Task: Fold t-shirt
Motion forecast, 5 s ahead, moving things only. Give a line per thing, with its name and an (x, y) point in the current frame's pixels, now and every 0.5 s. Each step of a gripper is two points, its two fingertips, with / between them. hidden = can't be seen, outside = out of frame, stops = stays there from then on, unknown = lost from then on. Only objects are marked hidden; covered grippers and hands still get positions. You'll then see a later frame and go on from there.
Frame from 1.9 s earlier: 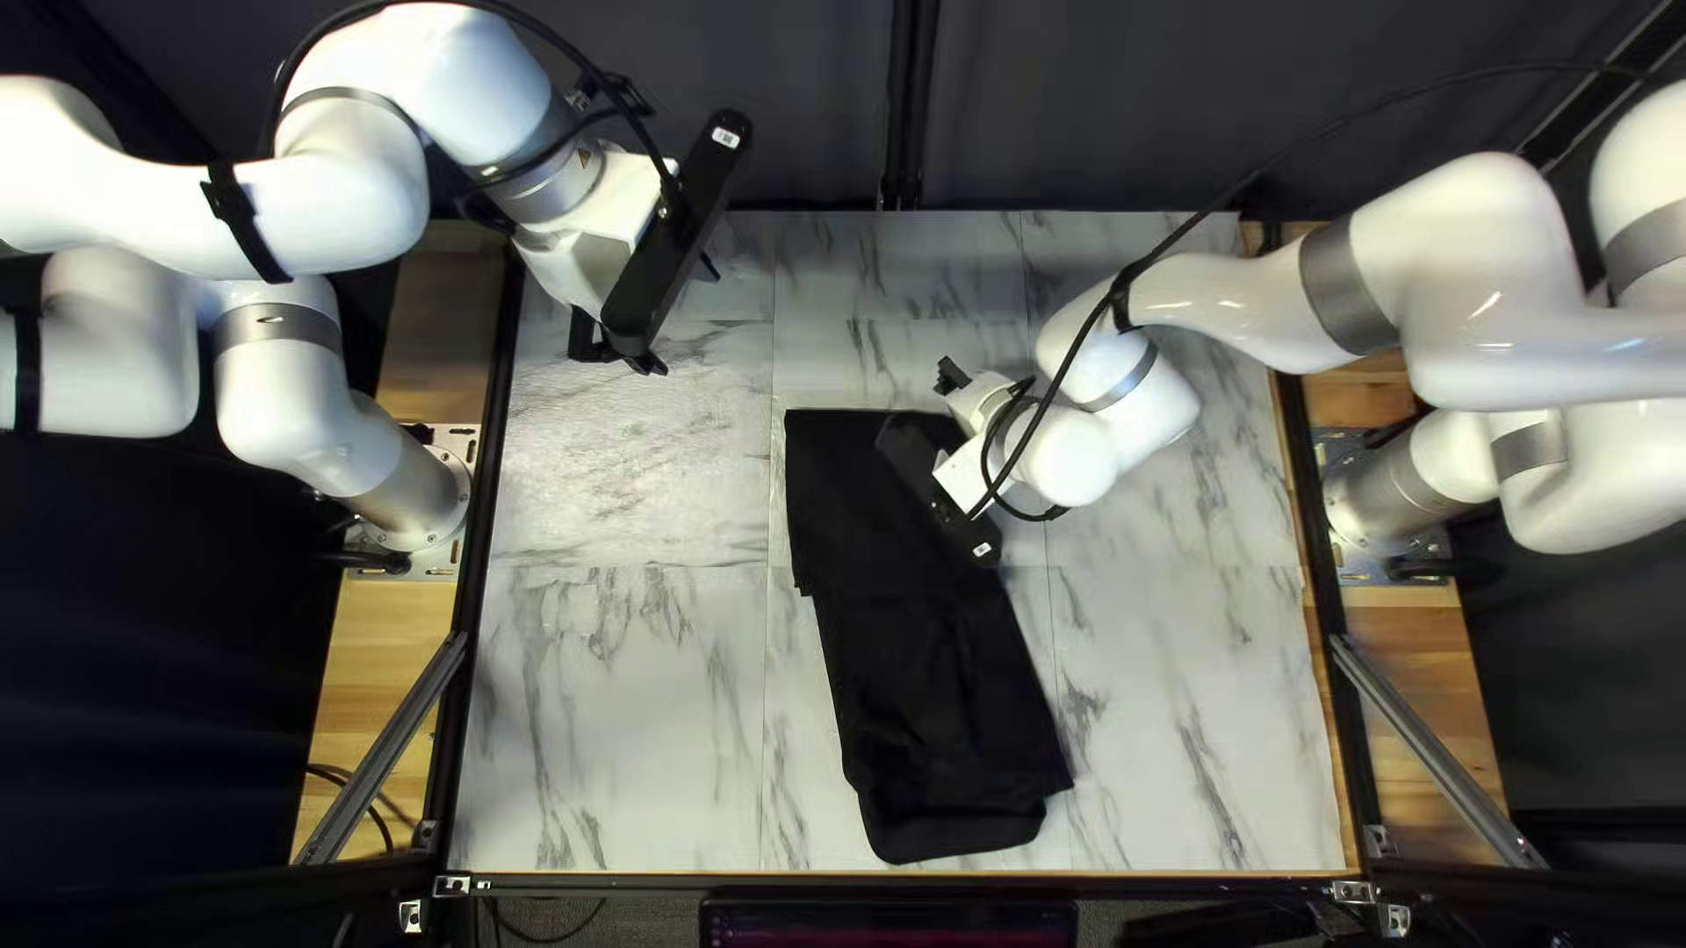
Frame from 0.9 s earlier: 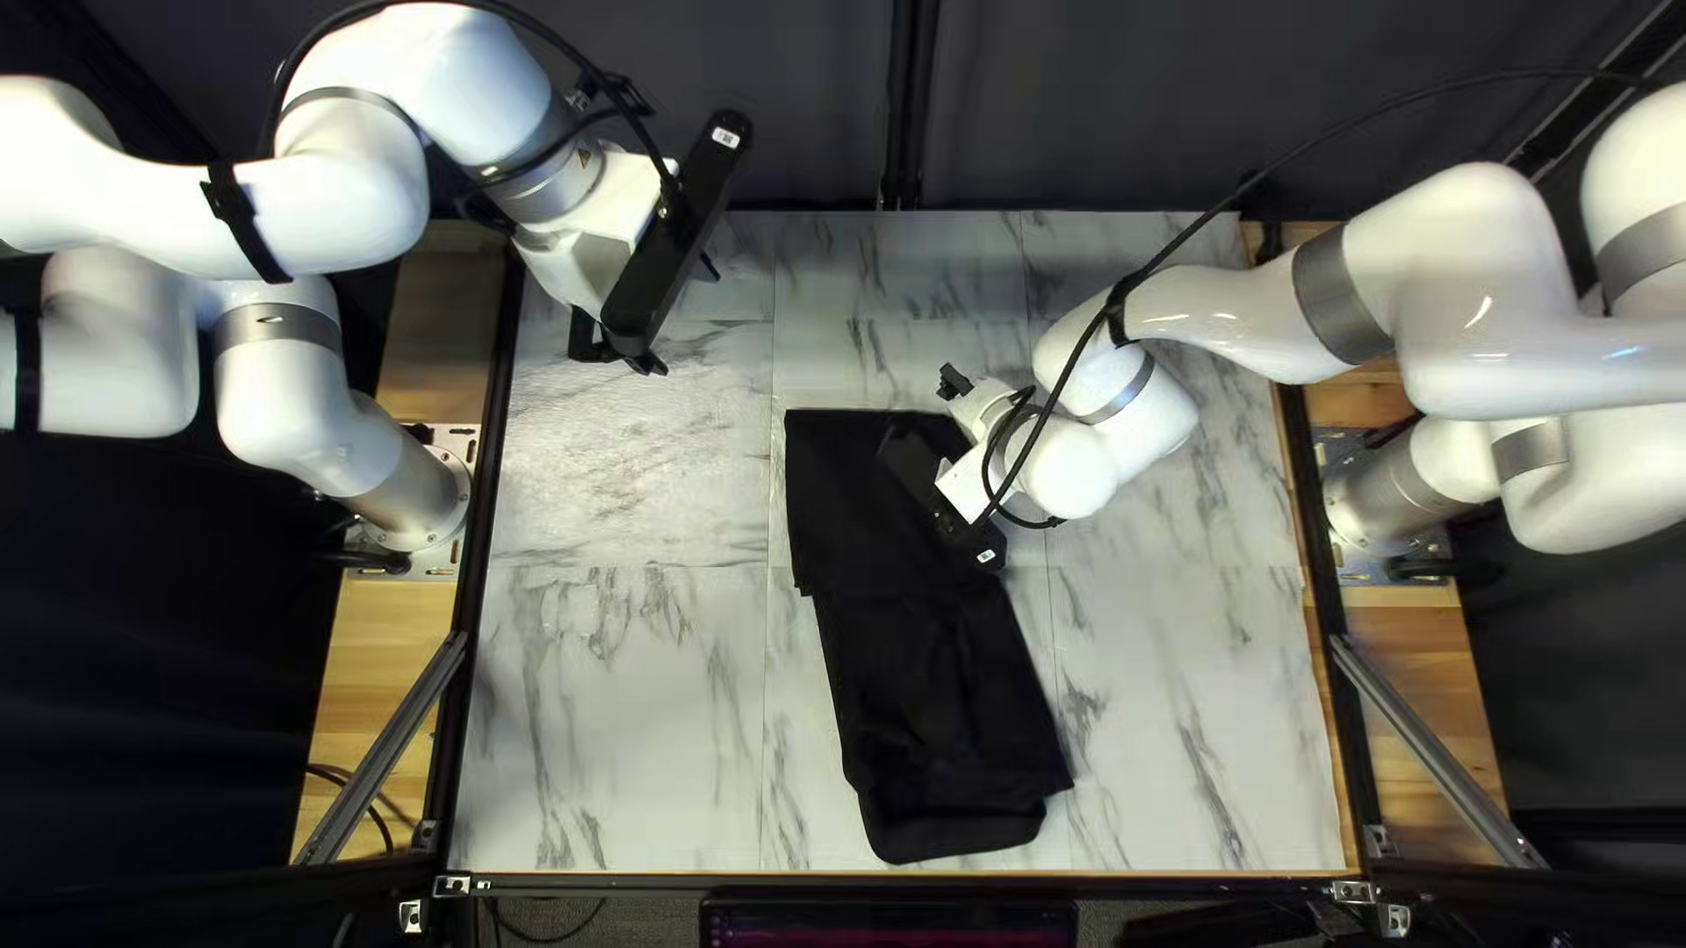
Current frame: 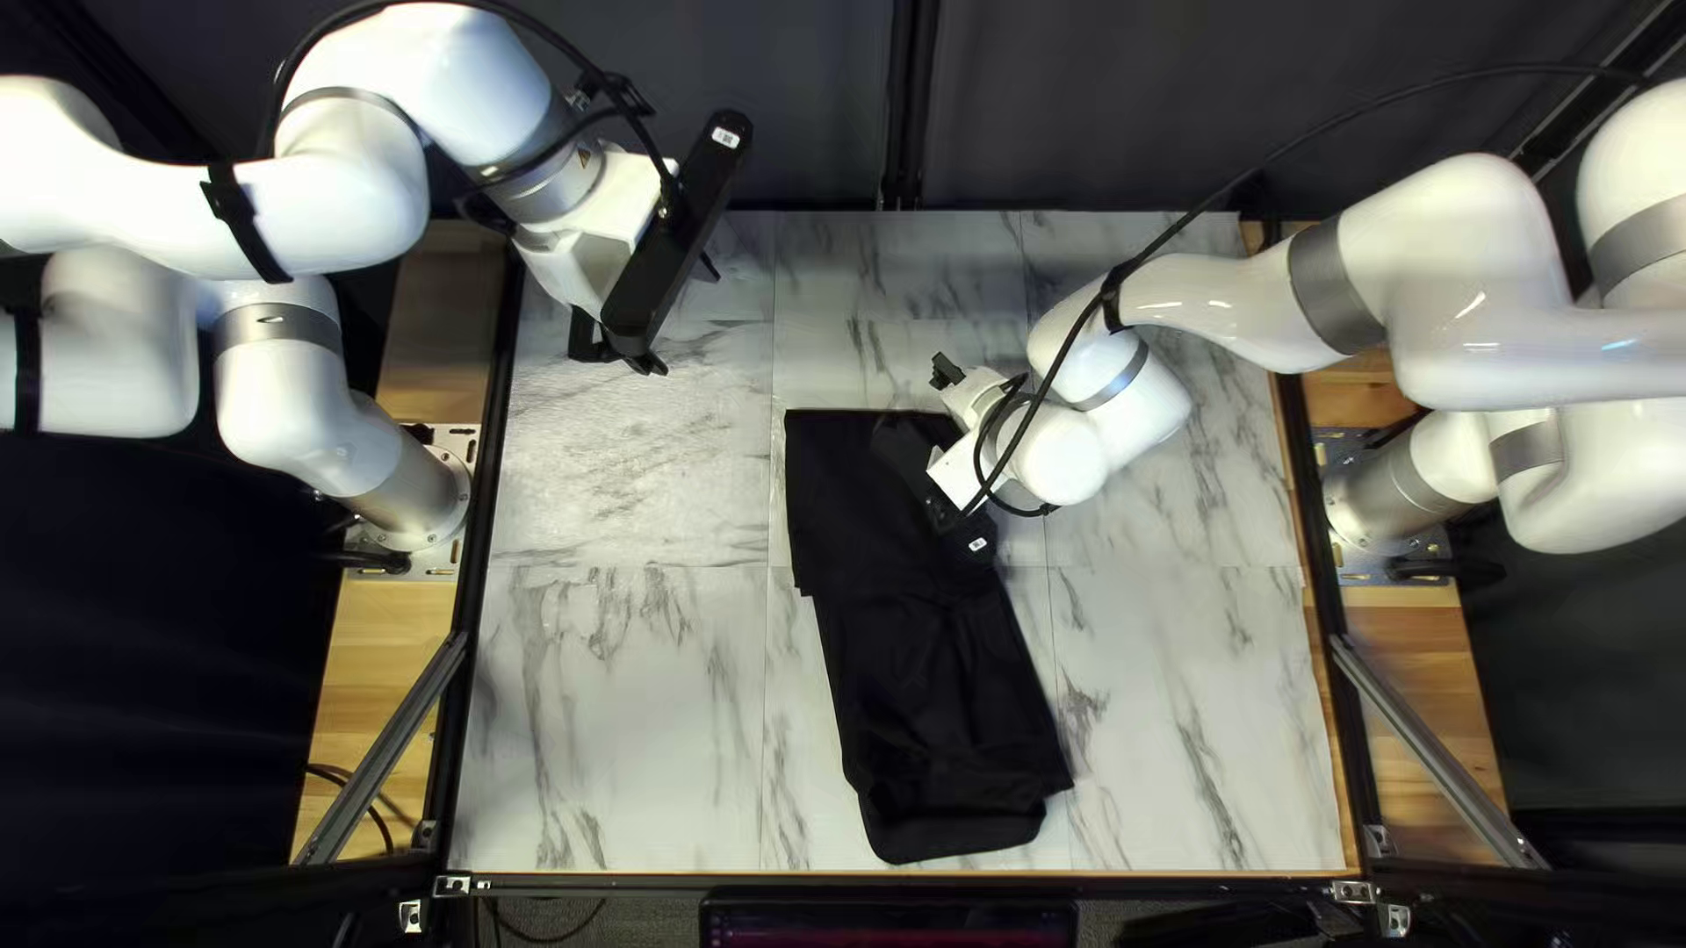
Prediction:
right gripper: (911, 413)/(959, 487) (917, 421)/(959, 489) (914, 405)/(958, 476) (911, 389)/(957, 463) (914, 388)/(961, 464) (912, 407)/(960, 483) (918, 424)/(952, 480) (929, 445)/(940, 461) (939, 435)/(947, 446) (946, 423)/(956, 436) (934, 409)/(963, 456)

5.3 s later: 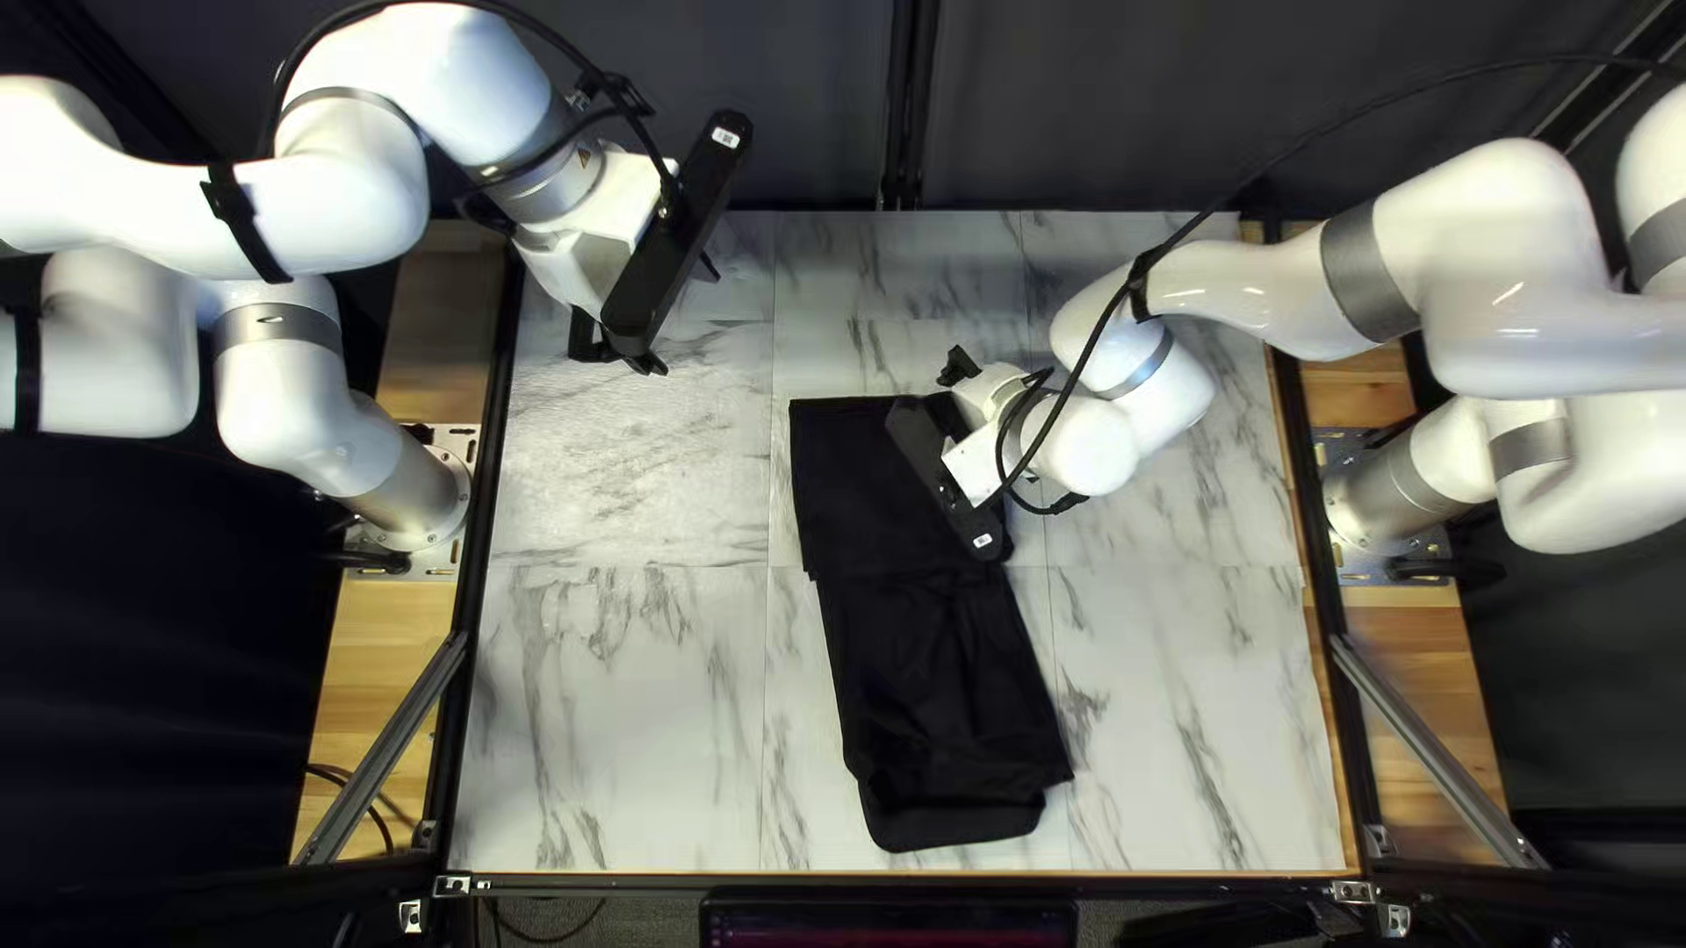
right gripper: (922, 400)/(967, 474) (929, 417)/(955, 461) (939, 428)/(953, 451) (953, 431)/(963, 445) (963, 427)/(971, 437) (969, 419)/(978, 431) (951, 413)/(991, 482) (943, 422)/(990, 498) (938, 435)/(985, 513) (937, 445)/(985, 524) (942, 463)/(990, 542)

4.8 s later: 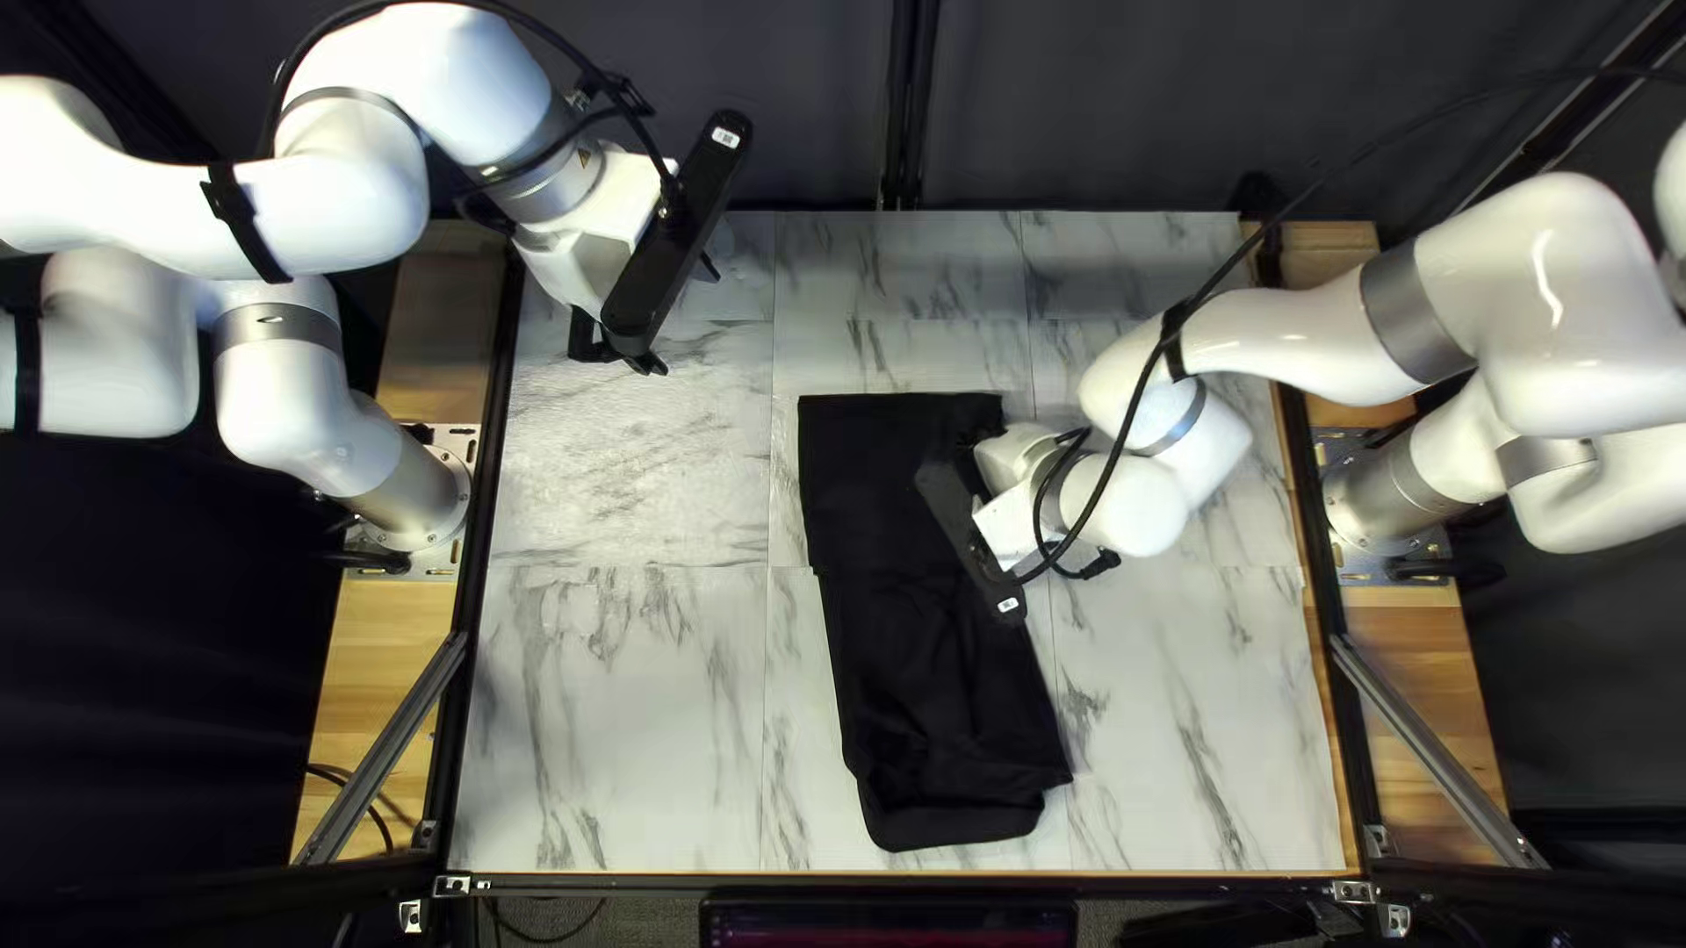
left gripper: (590, 358)/(661, 371) (590, 358)/(661, 371) (590, 358)/(661, 371) (590, 358)/(661, 371) (590, 358)/(661, 371) (590, 358)/(661, 371) (634, 382)/(695, 329) (679, 534)/(730, 438) (717, 678)/(774, 580) (755, 737)/(816, 641) (798, 788)/(857, 691)
right gripper: (940, 448)/(988, 527) (944, 488)/(994, 567) (966, 569)/(1018, 653) (976, 653)/(1032, 741) (991, 739)/(1046, 829) (1008, 748)/(1063, 837) (1014, 745)/(1070, 835) (1014, 745)/(1070, 835) (1014, 745)/(1070, 835) (1019, 744)/(1071, 833) (1028, 733)/(1074, 824)

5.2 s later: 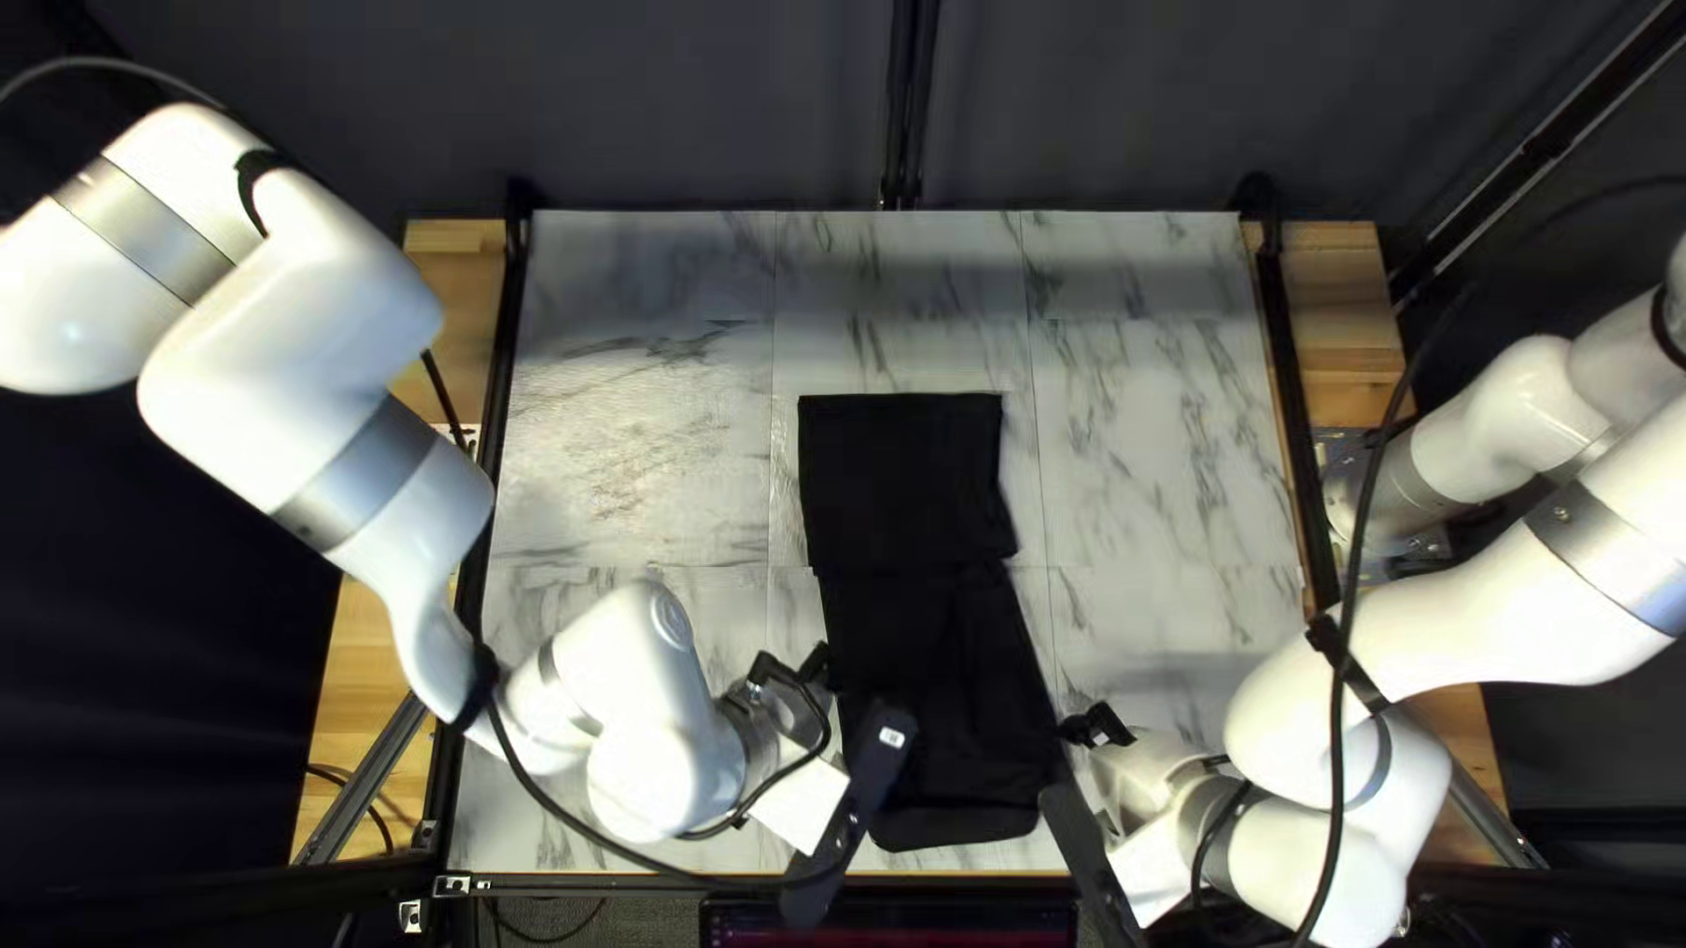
black t-shirt: (930, 619) (930, 618) (930, 617) (930, 616) (930, 616) (930, 616) (930, 615) (927, 606) (926, 597) (923, 574) (921, 552)
left gripper: (819, 808)/(877, 711) (837, 813)/(892, 724) (856, 817)/(907, 737) (874, 821)/(921, 750) (882, 803)/(915, 754) (896, 774)/(904, 761) (892, 764)/(900, 754) (870, 718)/(878, 708) (878, 702)/(886, 692) (897, 661)/(904, 651) (904, 625)/(912, 614)
right gripper: (1033, 727)/(1075, 819) (1034, 727)/(1073, 819) (1036, 727)/(1071, 819) (1038, 727)/(1070, 819) (1036, 737)/(1062, 809) (1041, 765)/(1049, 782) (1046, 766)/(1051, 777) (1046, 733)/(1051, 744) (1043, 714)/(1048, 724) (1043, 668)/(1047, 678) (1042, 624)/(1045, 635)

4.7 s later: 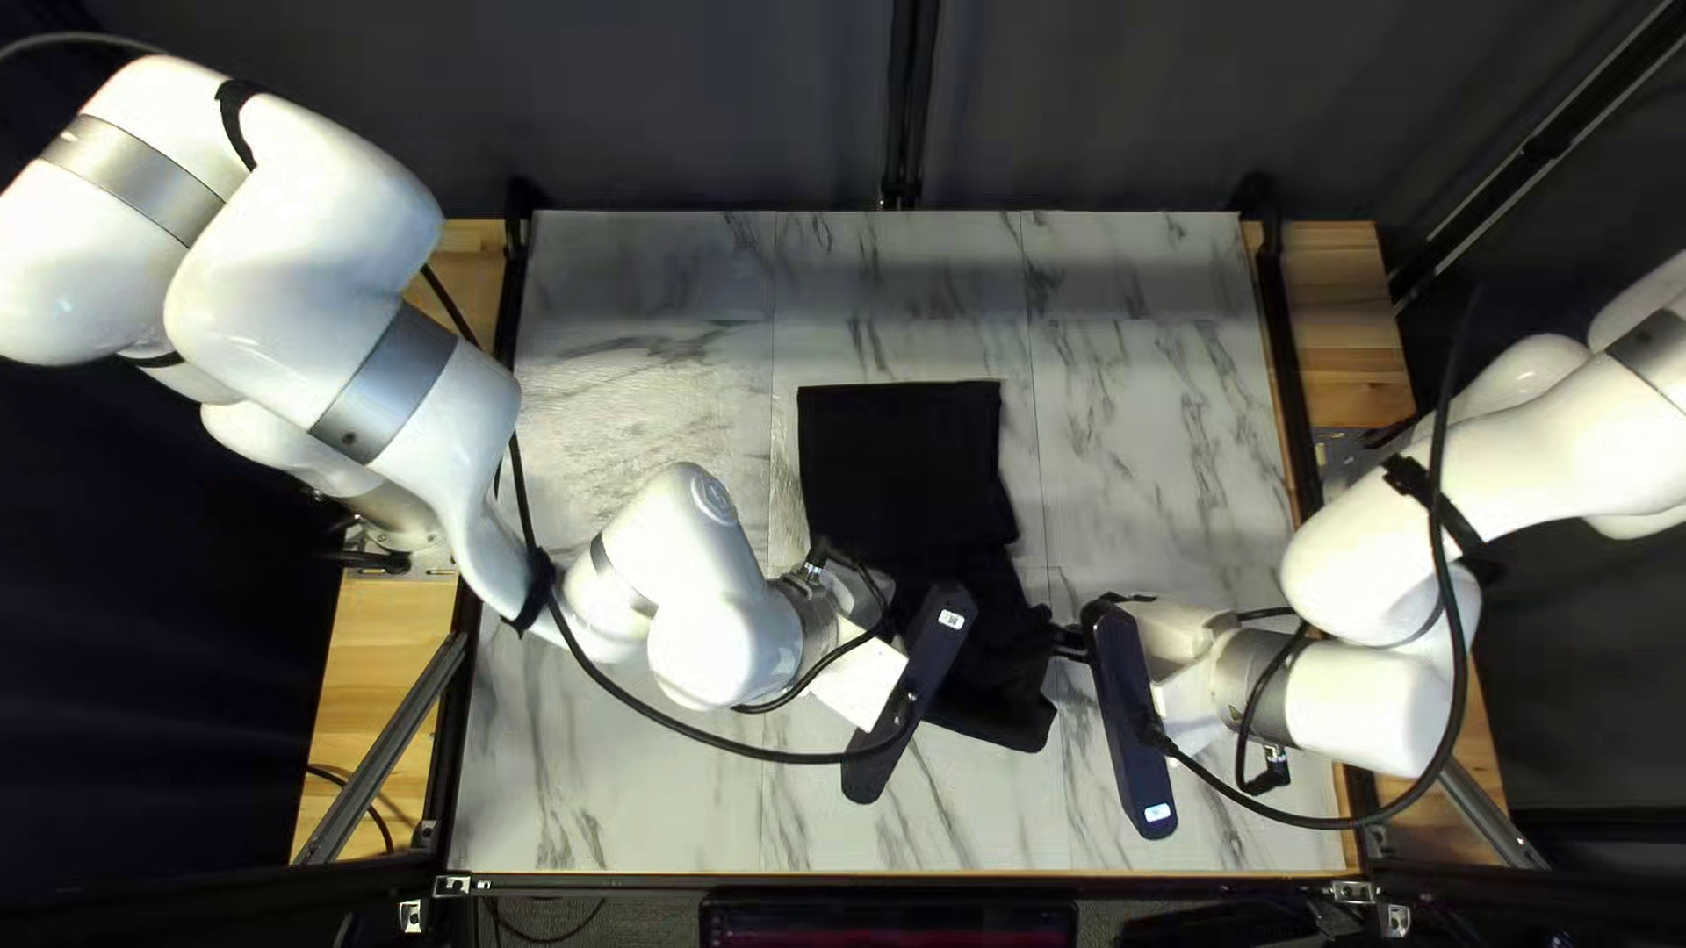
black t-shirt: (922, 561) (920, 546) (917, 524) (913, 500) (911, 482) (909, 468) stops
left gripper: (906, 637)/(914, 627) (902, 615)/(910, 605) (897, 575)/(904, 565) (892, 531)/(898, 520) (886, 488)/(891, 477) (878, 443)/(883, 433) (884, 410)/(889, 400) (880, 398)/(885, 387) (878, 399)/(884, 385) (873, 402)/(881, 378) (854, 436)/(873, 358)
right gripper: (1046, 643)/(1049, 653) (1039, 610)/(1042, 620) (1030, 565)/(1032, 576) (1021, 518)/(1021, 529) (1005, 467)/(1005, 477) (998, 425)/(998, 435) (996, 408)/(996, 418) (994, 394)/(995, 405) (987, 389)/(991, 404) (980, 381)/(984, 405) (1005, 335)/(1015, 409)

